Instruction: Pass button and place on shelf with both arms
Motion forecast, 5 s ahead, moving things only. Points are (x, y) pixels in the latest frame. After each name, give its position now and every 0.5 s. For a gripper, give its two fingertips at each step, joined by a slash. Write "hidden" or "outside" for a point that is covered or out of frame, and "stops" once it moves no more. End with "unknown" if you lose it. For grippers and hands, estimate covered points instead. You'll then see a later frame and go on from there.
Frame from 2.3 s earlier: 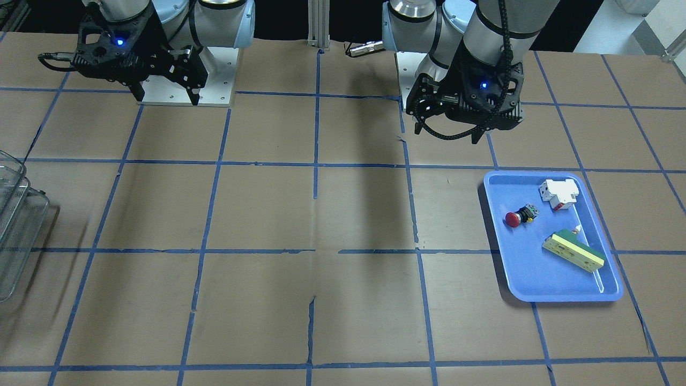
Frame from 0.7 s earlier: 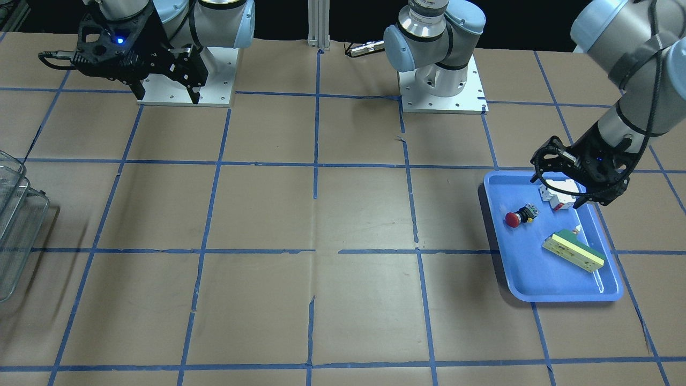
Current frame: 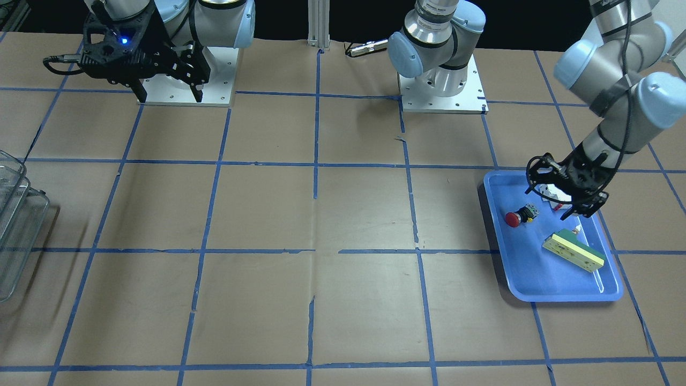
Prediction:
red-capped push button: (521, 217) (521, 217) (521, 217) (520, 217) (481, 218) (425, 216) (367, 198) (307, 170) (251, 145) stops
robot's left gripper: (549, 221)/(519, 197) (536, 226)/(510, 201) (531, 224)/(514, 208) (530, 223)/(518, 211) (491, 229)/(482, 213) (415, 229)/(408, 211) (333, 197)/(328, 178) (272, 160)/(272, 143) (256, 162)/(253, 144) (255, 165)/(251, 147) (253, 167)/(248, 149)
robot's right gripper: (196, 98)/(144, 102) (196, 93)/(142, 100) (196, 94)/(142, 101) (199, 105)/(146, 114) (226, 108)/(182, 138) (244, 108)/(213, 146) (234, 114)/(206, 154) (216, 120)/(191, 161) (201, 122)/(175, 164) (210, 120)/(189, 163) (219, 118)/(200, 162)

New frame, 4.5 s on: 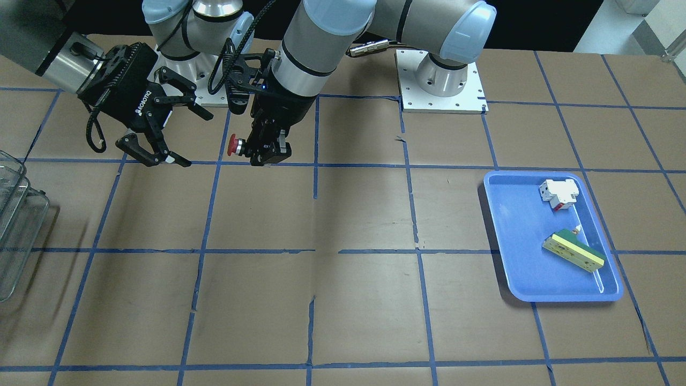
red-capped push button: (249, 148) (247, 149) (247, 149) (247, 149) (247, 149) (245, 149) (243, 150) (243, 150) (244, 149) (244, 148) (235, 152)
robot's right gripper: (211, 120)/(190, 163) (220, 118)/(200, 162) (226, 124)/(207, 169) (232, 124)/(216, 169) (236, 122)/(221, 167) (240, 121)/(226, 166) (241, 122)/(228, 165) (242, 123)/(229, 164) (242, 127)/(231, 162) (241, 136)/(235, 157) (239, 136)/(233, 157)

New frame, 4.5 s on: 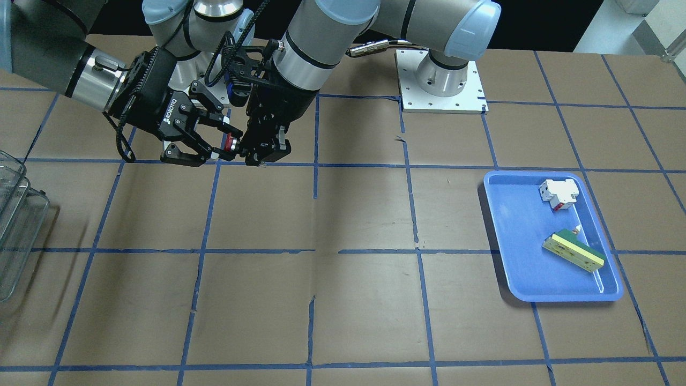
red-capped push button: (244, 148) (235, 152) (225, 156) (216, 160) hidden hidden hidden hidden hidden hidden hidden
robot's left gripper: (249, 166)/(245, 147) (250, 167)/(243, 142) (263, 170)/(248, 130) (315, 170)/(288, 137) (360, 170)/(323, 144) (392, 148)/(348, 130) (428, 118)/(382, 108) (431, 121)/(383, 113) (439, 125)/(390, 117) stops
robot's right gripper: (241, 136)/(235, 157) (239, 136)/(232, 157) (238, 138)/(232, 158) (217, 145)/(209, 165) (115, 158)/(98, 177) outside outside outside outside outside outside

